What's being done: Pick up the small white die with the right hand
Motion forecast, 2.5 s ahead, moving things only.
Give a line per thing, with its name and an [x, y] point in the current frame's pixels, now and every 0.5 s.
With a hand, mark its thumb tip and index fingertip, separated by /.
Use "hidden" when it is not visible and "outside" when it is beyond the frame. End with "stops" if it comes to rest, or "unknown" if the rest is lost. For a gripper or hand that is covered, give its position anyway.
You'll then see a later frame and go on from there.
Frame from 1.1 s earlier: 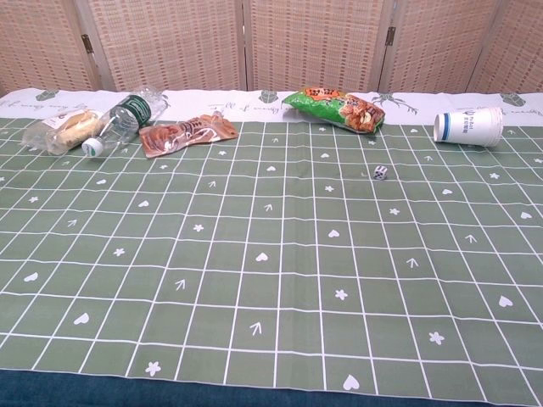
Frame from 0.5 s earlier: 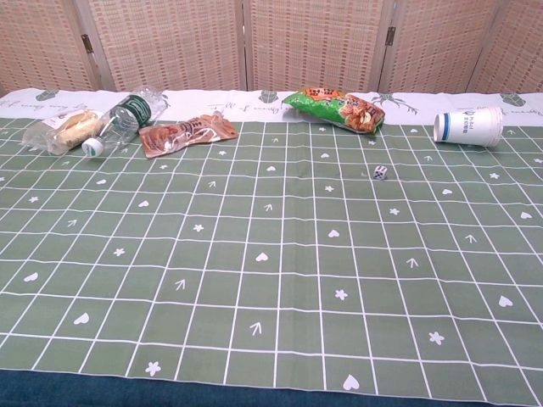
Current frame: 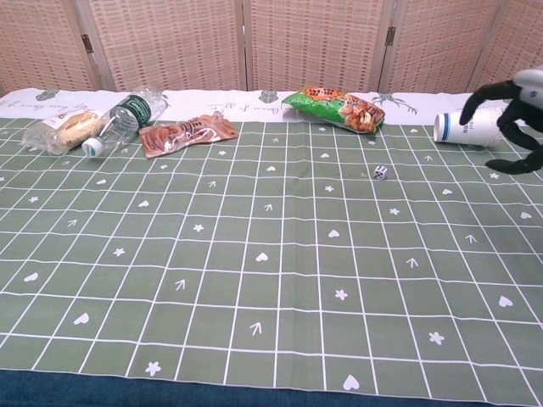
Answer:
small white die: [380, 172] [380, 172] [380, 172] [381, 171] [376, 162] [366, 110]
right robot hand: [488, 164]/[462, 122] [415, 160]/[398, 137] [389, 174]/[376, 159] [383, 177]/[375, 166] [378, 168]/[370, 157] [376, 110]/[358, 80]

